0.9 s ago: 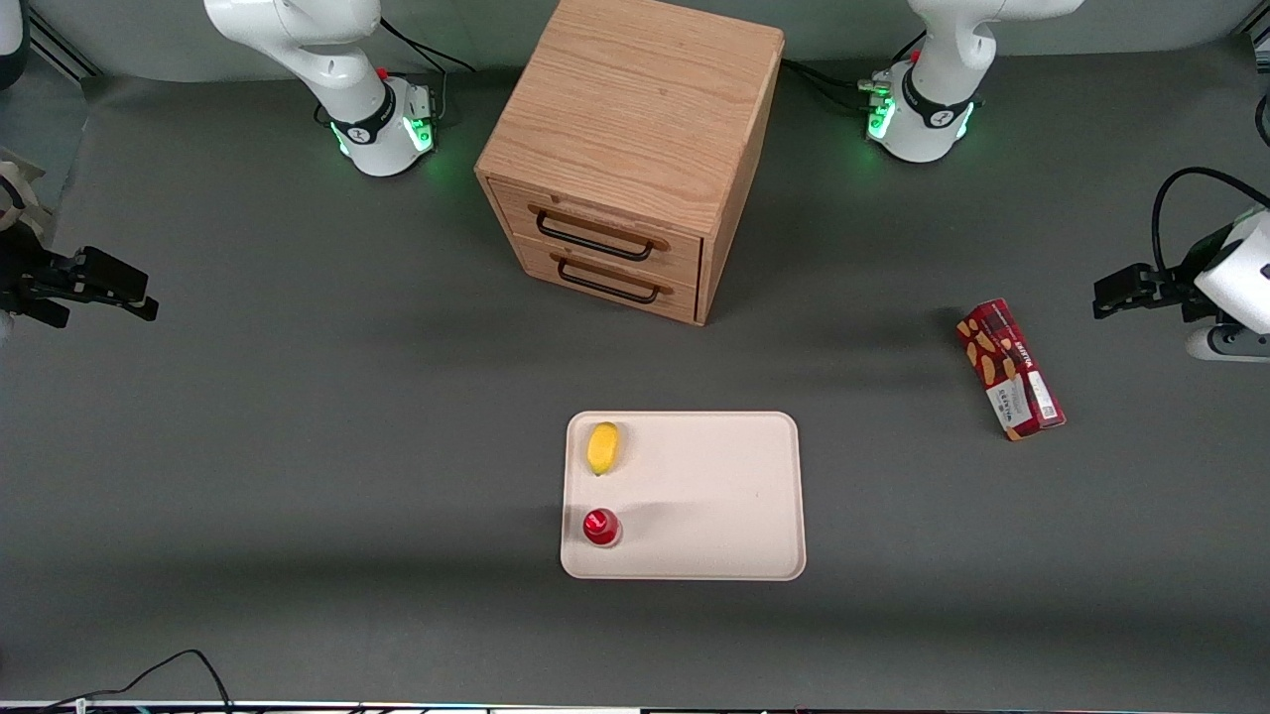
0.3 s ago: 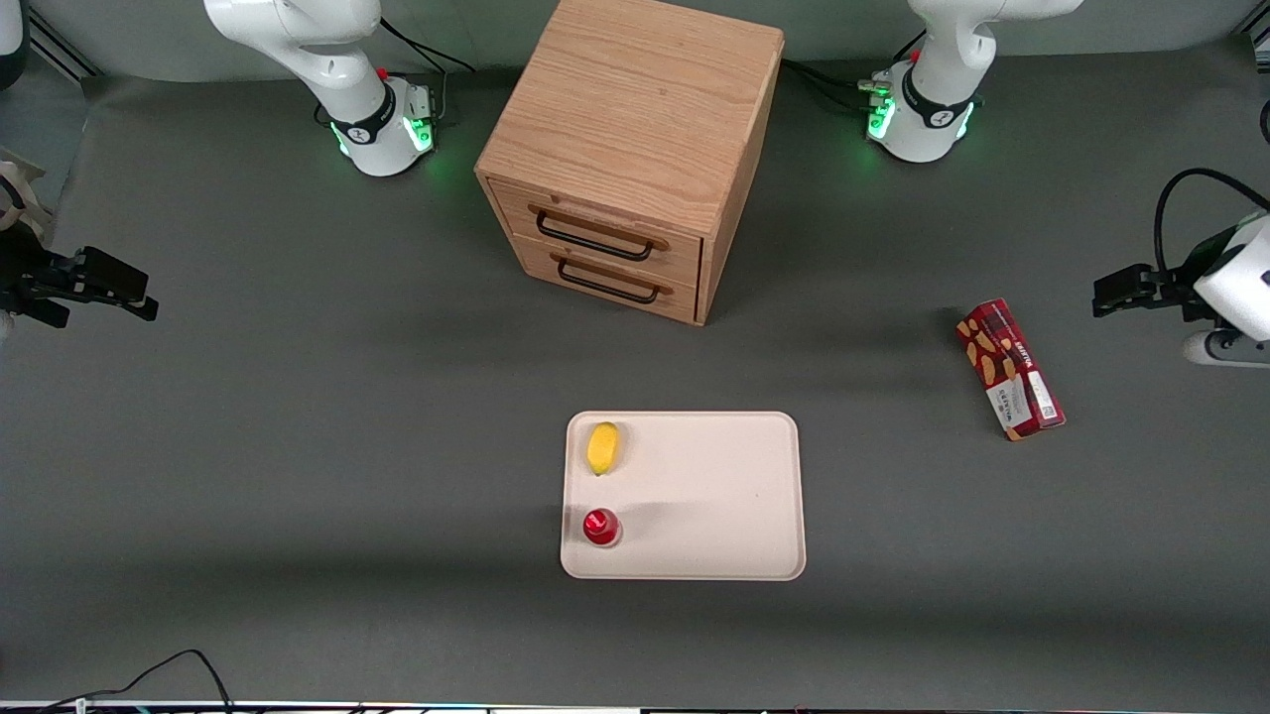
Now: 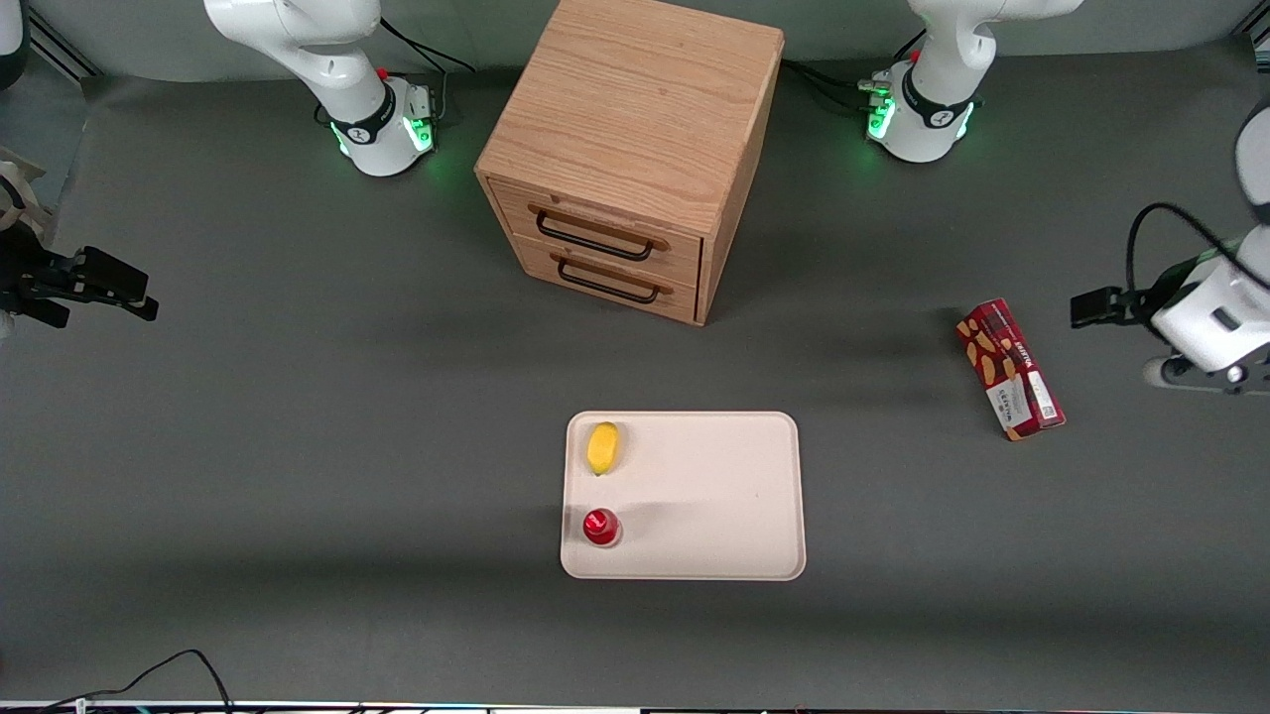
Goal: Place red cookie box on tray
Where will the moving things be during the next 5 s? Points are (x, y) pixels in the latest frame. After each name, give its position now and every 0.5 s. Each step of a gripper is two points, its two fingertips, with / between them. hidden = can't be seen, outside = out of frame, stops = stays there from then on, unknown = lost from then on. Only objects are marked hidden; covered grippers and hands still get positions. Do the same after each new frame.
red cookie box: (1010, 369) (1010, 369) (1010, 369) (1008, 369) (1006, 367) (997, 323) (987, 273) (847, 313) (784, 410) (762, 461) (760, 466)
gripper: (1075, 323)/(1153, 327) (1016, 367)/(1077, 363) (992, 378)/(1047, 372) (992, 381)/(1023, 377) (1006, 377)/(1015, 377) (1062, 314)/(1071, 314) (1078, 234)/(1090, 234) (846, 326)/(855, 322) (783, 443)/(791, 439) (759, 473)/(768, 471) (758, 474)/(766, 472)

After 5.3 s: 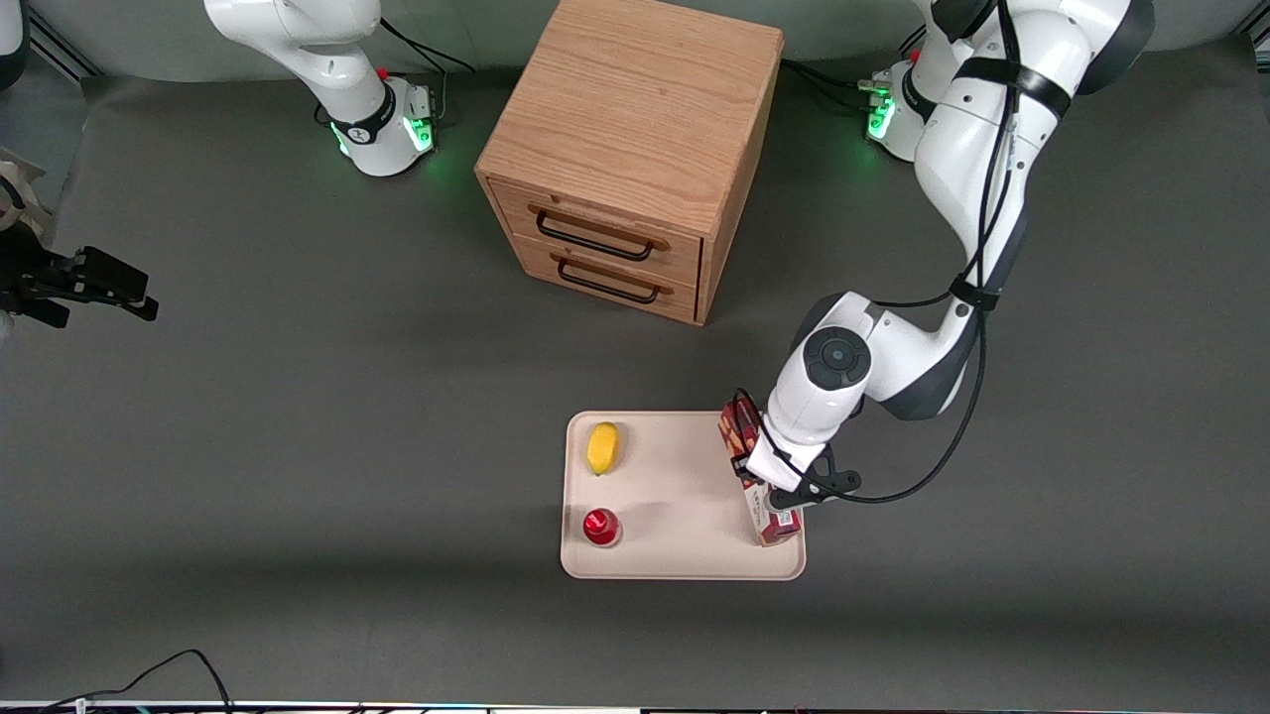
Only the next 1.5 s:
gripper: (760, 481)/(768, 479) (753, 487)/(781, 479) (755, 456)/(812, 438) (876, 363)/(951, 351)

